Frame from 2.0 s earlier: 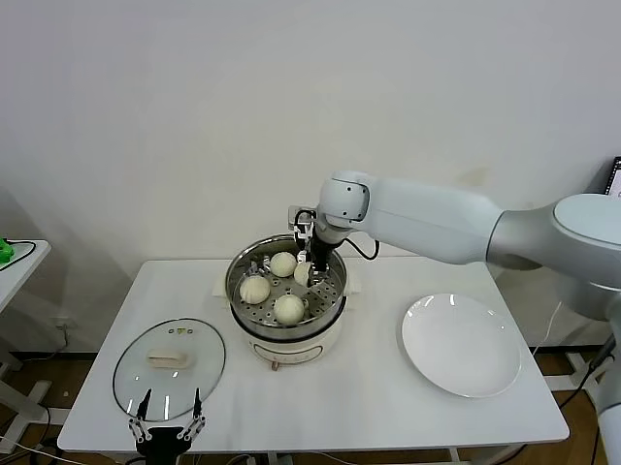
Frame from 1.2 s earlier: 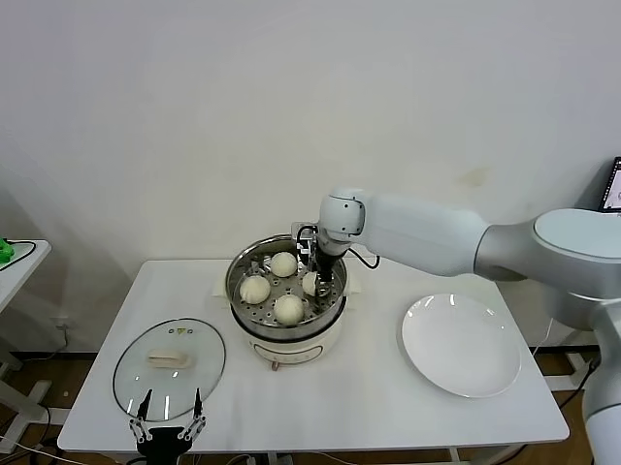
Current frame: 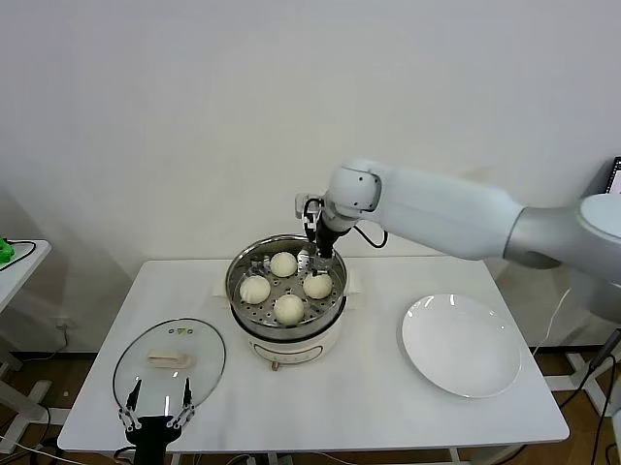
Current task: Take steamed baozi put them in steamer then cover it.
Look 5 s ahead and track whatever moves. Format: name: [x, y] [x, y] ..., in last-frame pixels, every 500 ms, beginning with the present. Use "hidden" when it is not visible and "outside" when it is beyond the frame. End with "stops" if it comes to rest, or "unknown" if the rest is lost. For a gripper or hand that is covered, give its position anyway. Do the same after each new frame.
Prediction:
robot's left gripper: [164, 390] [155, 380] [148, 375] [146, 375] [141, 374] [143, 368] [146, 359] [151, 352] [158, 347] [166, 352] [163, 352]
robot's right gripper: [313, 258] [320, 227] [372, 215] [489, 260] [541, 318] [536, 336] [530, 342] [528, 342] [526, 342] stops

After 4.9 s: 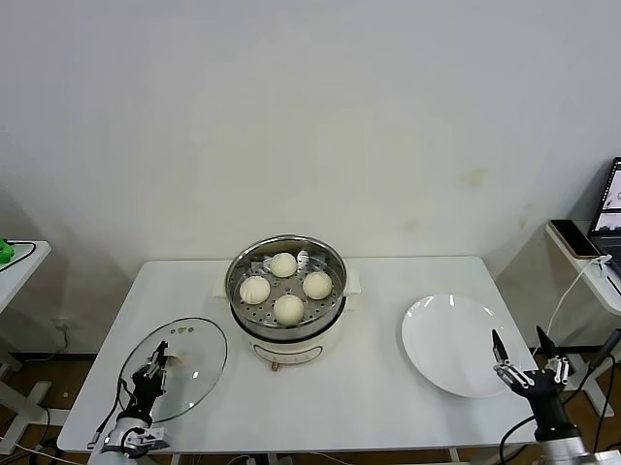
glass lid with white handle: [173, 368] [149, 348] [141, 301] [176, 282] [210, 267] [239, 271] [268, 275] [285, 278] stops
robot's left gripper: [165, 352] [143, 335] [130, 287] [159, 253] [203, 244] [256, 249] [280, 255] [286, 258] stops
robot's right gripper: [526, 339] [520, 340] [505, 355] [495, 356] [481, 356] [470, 354] [466, 355] [465, 356] stops

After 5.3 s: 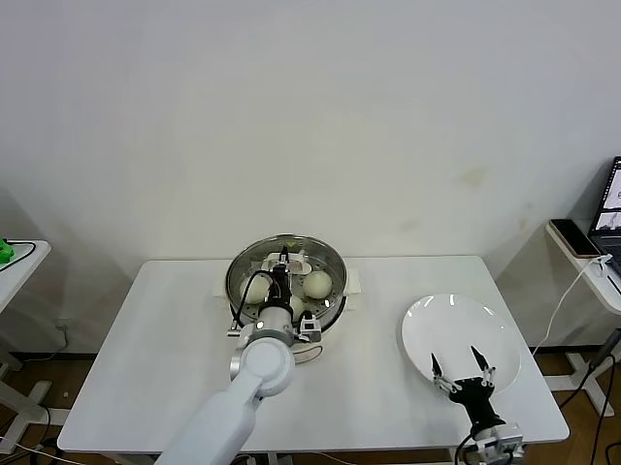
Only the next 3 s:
robot's left gripper: [286, 258] [286, 256] [281, 257] [277, 265] [265, 274] [226, 311] [175, 368]

